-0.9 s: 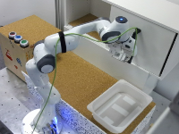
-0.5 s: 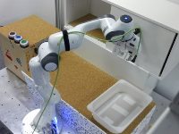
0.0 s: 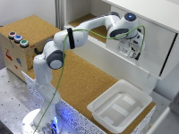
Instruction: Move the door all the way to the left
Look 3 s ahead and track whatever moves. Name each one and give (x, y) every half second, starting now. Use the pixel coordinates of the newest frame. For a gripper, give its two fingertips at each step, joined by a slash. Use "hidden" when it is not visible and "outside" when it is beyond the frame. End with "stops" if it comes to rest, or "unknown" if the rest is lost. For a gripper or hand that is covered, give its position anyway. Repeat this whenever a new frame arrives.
white sliding cabinet door: (138, 40) (138, 40) (137, 40) (137, 40) (135, 39) (132, 37) (129, 35)
gripper: (136, 50)/(126, 46) (136, 49)/(126, 44) (134, 47)/(128, 43) (132, 46)/(130, 44) (131, 45)/(129, 44) (127, 43)/(125, 41) (123, 41)/(121, 39)

